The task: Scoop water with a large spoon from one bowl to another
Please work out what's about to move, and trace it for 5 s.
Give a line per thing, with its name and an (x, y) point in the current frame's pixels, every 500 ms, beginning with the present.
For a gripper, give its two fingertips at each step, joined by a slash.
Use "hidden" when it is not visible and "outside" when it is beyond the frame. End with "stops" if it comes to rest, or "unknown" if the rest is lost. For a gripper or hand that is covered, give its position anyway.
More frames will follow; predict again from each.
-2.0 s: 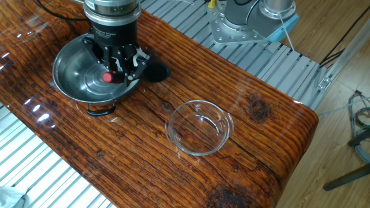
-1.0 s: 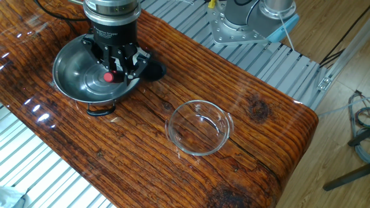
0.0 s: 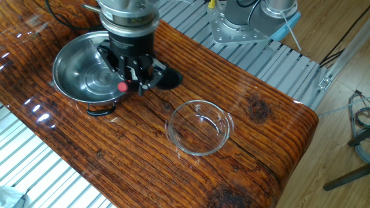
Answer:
black ladle with red tip: (154, 81) (162, 90) (162, 88) (160, 86) (159, 88) (160, 90) (162, 89) (169, 94) (177, 106) (185, 117) (193, 127)
gripper: (135, 87)/(135, 86) (143, 94)/(143, 94) (145, 94)/(145, 94) (145, 93)/(145, 93) (145, 94)/(144, 94) (146, 97)/(146, 97) (148, 96)/(147, 96) (155, 98)/(154, 98) (164, 107)/(164, 107) (174, 123)/(173, 123) (179, 134)/(179, 134)

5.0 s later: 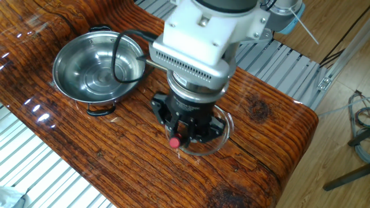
black ladle with red tip: (193, 127) (201, 133) (205, 140) (207, 140) (211, 138) (215, 136) (219, 135) (217, 129) (220, 126) (226, 123) (230, 122)
gripper: (181, 137)/(180, 136) (190, 147)/(189, 147) (197, 156)/(197, 155) (197, 154)/(196, 154) (201, 152)/(201, 152) (205, 149)/(205, 149) (209, 145)/(208, 145) (207, 139)/(207, 139) (210, 135)/(209, 135) (215, 132)/(215, 132) (222, 129)/(221, 129)

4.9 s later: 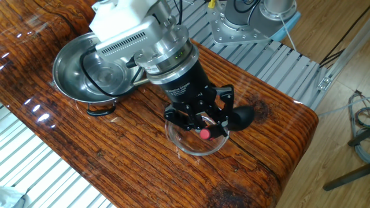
black ladle with red tip: (230, 122) (234, 121) (233, 121) (229, 120) (219, 119) (203, 117) (185, 109) (172, 99) (159, 89) stops
gripper: (220, 130)/(220, 130) (224, 128)/(224, 128) (227, 127)/(226, 127) (225, 126)/(225, 126) (213, 126)/(212, 126) (195, 124)/(194, 124) (174, 117)/(173, 117) (153, 107)/(152, 107) (140, 94)/(140, 94) stops

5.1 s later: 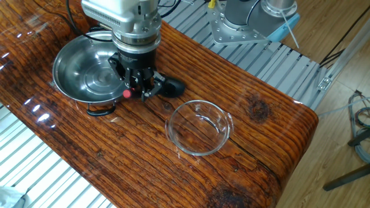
black ladle with red tip: (157, 88) (156, 91) (154, 94) (151, 97) (151, 98) (151, 99) (151, 99) (152, 98) (150, 112) (149, 127) (149, 127)
gripper: (139, 95)/(139, 95) (137, 102)/(137, 102) (133, 110)/(133, 110) (134, 113)/(133, 113) (136, 115)/(133, 114) (139, 117)/(132, 115) (141, 116)/(132, 113) (143, 116)/(131, 112) (144, 116)/(131, 112) (144, 115)/(132, 111) (134, 103)/(134, 103)

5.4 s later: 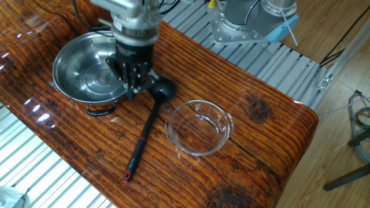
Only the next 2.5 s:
gripper: (132, 95)/(131, 95) (140, 87)/(140, 87) (144, 82)/(144, 82) (147, 84)/(146, 84) (147, 86)/(147, 86) (147, 87)/(146, 87)

